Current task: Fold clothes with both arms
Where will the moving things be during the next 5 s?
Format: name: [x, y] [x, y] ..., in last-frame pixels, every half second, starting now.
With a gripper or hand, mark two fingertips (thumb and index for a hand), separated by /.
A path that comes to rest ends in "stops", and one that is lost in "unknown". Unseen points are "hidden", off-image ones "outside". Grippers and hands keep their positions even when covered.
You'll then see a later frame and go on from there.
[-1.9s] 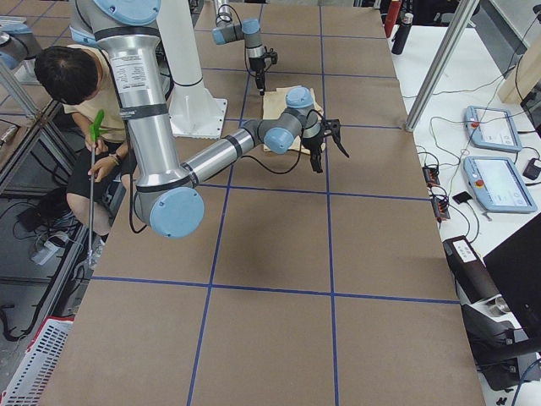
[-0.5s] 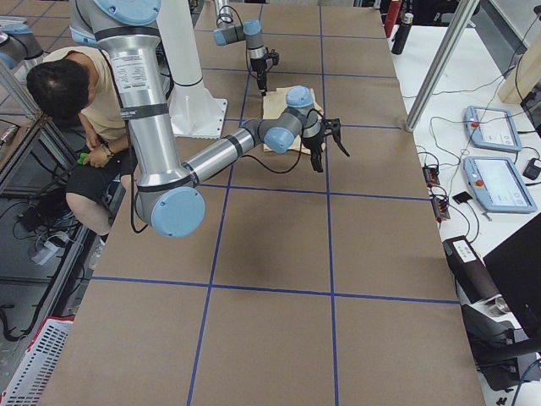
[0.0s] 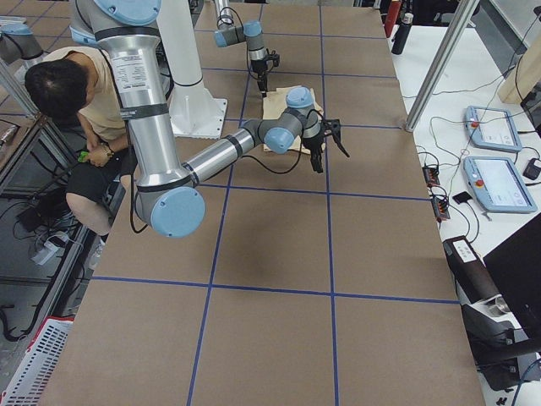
pale yellow shirt: [292, 119] [295, 115] [298, 111] [302, 107] [312, 108] [322, 108] stops
robot's left gripper: [266, 95]/[265, 98] [267, 97]/[267, 98] [281, 90]/[281, 90] [319, 80]/[319, 81] [352, 91]/[352, 91] [364, 78]/[363, 81] [362, 66]/[358, 78] stops
robot's right gripper: [320, 154]/[320, 172] [320, 154]/[320, 172] [320, 153]/[320, 171] [320, 152]/[320, 170] [320, 152]/[320, 170] [319, 148]/[319, 166] [317, 126]/[313, 142] [311, 114]/[304, 127] [303, 120]/[301, 125] stops

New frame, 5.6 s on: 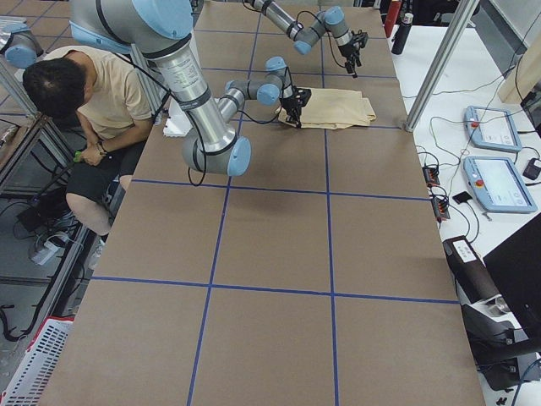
pale yellow shirt: [326, 108] [317, 115] [309, 120] stops
green-handled grabber stick: [68, 167] [68, 167] [68, 167] [68, 167] [68, 167] [68, 168] [68, 168] [68, 168] [69, 170] [71, 172] [78, 171]
hand on the left: [85, 156]/[82, 161] [85, 156]/[82, 161] [86, 155]/[82, 161] [86, 155]/[83, 160] [87, 155]/[84, 160] [88, 155]/[84, 160] [89, 154]/[85, 159] [90, 154]/[86, 159] [95, 154]/[90, 160] [99, 155]/[93, 162] [103, 158]/[96, 166]
hand on the right: [81, 153]/[83, 161] [81, 153]/[83, 161] [82, 153]/[83, 161] [83, 153]/[85, 160] [85, 152]/[86, 160] [86, 153]/[88, 160] [87, 153]/[89, 160] [89, 153]/[91, 161] [100, 147]/[101, 154] [110, 141]/[109, 148] outside
robot's right gripper: [299, 127]/[299, 127] [283, 136]/[283, 137] [281, 134]/[279, 138] [279, 120]/[274, 133] [272, 128]/[271, 136] [271, 131]/[271, 134] [273, 134]/[273, 134] [267, 137]/[266, 140] [268, 128]/[264, 140] [285, 127]/[282, 139] [286, 131]/[284, 143]

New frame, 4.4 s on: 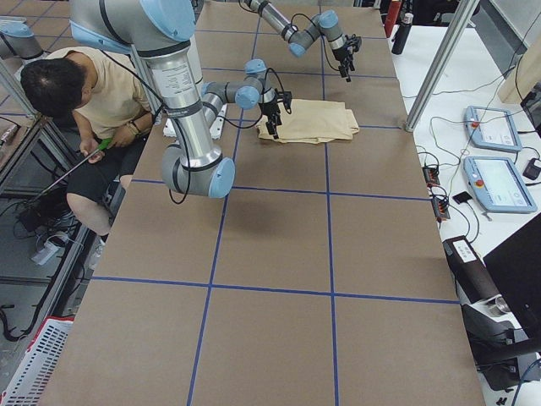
green-handled grabber stick: [69, 172] [76, 171] [84, 171] [89, 171] [89, 171] [91, 170] [92, 170] [97, 168] [103, 166] [104, 165] [107, 163]
hand on the left: [98, 154]/[92, 162] [102, 157]/[96, 165] [105, 161]/[99, 168] [108, 163]/[101, 171] [108, 164]/[102, 173] [109, 171]/[103, 180] [109, 178]/[103, 187] [110, 182]/[106, 189] [112, 181]/[109, 187] stops
hand on the right: [110, 141]/[109, 148] outside outside outside outside outside outside [93, 142]/[90, 152] [97, 147]/[94, 156] [99, 149]/[96, 158] [101, 148]/[97, 157]
robot's left gripper: [353, 72]/[349, 82] [352, 72]/[348, 82] [352, 72]/[348, 82] [352, 72]/[348, 82] [351, 73]/[347, 83] [345, 74]/[341, 82] [302, 76]/[298, 81] [269, 87]/[266, 93] [265, 95]/[263, 102] [267, 97]/[266, 103] [269, 99]/[269, 104]
robot's right gripper: [280, 126]/[277, 139] [287, 130]/[284, 141] [286, 135]/[285, 145] [288, 141]/[287, 151] [282, 148]/[281, 159] [285, 132]/[284, 146] [282, 126]/[280, 141] [281, 131]/[278, 148] stops

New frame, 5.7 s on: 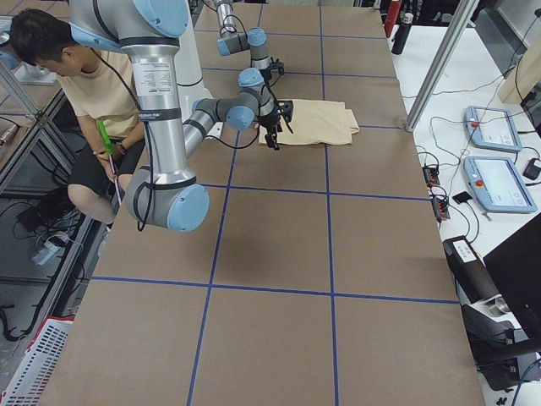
green-handled grabber stick: [111, 161] [109, 161] [107, 161] [103, 167] [98, 174] [99, 175] stops
hand on the left: [116, 175]/[112, 181] [113, 173]/[110, 179] [110, 171]/[107, 177] [106, 168]/[101, 173] [101, 165]/[96, 169] [101, 170]/[96, 177] [101, 173]/[96, 184] stops
hand on the right: [105, 146]/[98, 155] [104, 146]/[97, 154] [102, 146]/[95, 154] [100, 148]/[93, 156] [97, 150]/[91, 159] stops
robot's right gripper: [280, 133]/[278, 149] [279, 132]/[276, 148] [275, 124]/[268, 139] [270, 121]/[260, 134] [270, 126]/[262, 135] [269, 127]/[262, 135] [268, 127]/[259, 137] [267, 129]/[261, 136] [269, 129]/[263, 135] [269, 129]/[268, 130] [268, 126]/[267, 127]

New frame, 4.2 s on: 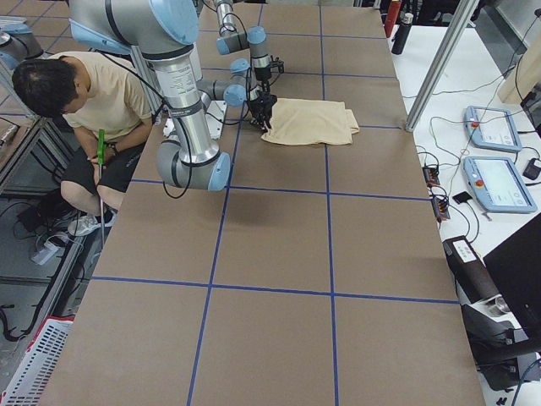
pale yellow shirt: [308, 122] [306, 121] [304, 120] [292, 121] [280, 122] [277, 123] [280, 124] [284, 124] [289, 124] stops
robot's left gripper: [269, 104]/[269, 104] [269, 104]/[269, 104] [266, 98]/[266, 98] [244, 84]/[244, 84] [242, 84]/[242, 84] [250, 85]/[250, 86] [267, 89]/[267, 89] [290, 95]/[290, 95] [306, 95]/[306, 96] [312, 83]/[309, 91] [314, 80]/[309, 89]
robot's right gripper: [269, 128]/[266, 132] [269, 129]/[268, 130] [261, 122]/[260, 123] [231, 106]/[230, 107] [241, 108]/[241, 108] [259, 110]/[258, 111] [274, 114]/[274, 115] [293, 120]/[293, 120] [305, 125]/[303, 129] [309, 114]/[303, 127] [292, 114]/[286, 126]

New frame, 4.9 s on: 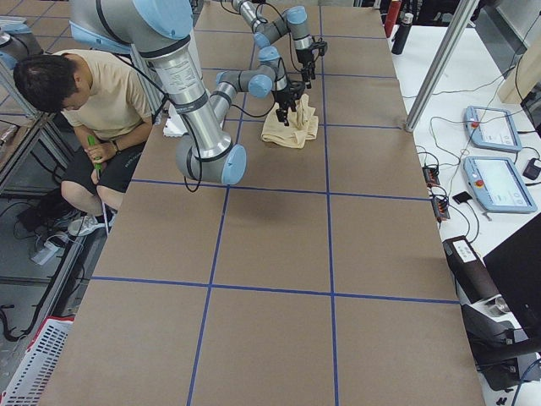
hand on the right: [90, 147]/[85, 152] [90, 147]/[85, 152] [90, 147]/[85, 152] [90, 147]/[85, 152] [90, 147]/[85, 152] outside outside [120, 176]/[127, 182] outside outside outside
robot's left gripper: [314, 80]/[309, 89] [314, 79]/[309, 88] [313, 78]/[309, 86] [313, 77]/[309, 85] [307, 63]/[302, 72] [308, 31]/[301, 41] [313, 3]/[305, 14] outside/[305, 0] outside outside outside
robot's right gripper: [294, 113]/[288, 126] [294, 117]/[289, 127] [316, 130]/[314, 134] [335, 125]/[332, 131] [326, 132]/[323, 146] [311, 188]/[316, 207] [277, 255]/[282, 283] [270, 265]/[269, 295] [276, 256]/[275, 285] [270, 253]/[271, 281] [263, 247]/[263, 275]

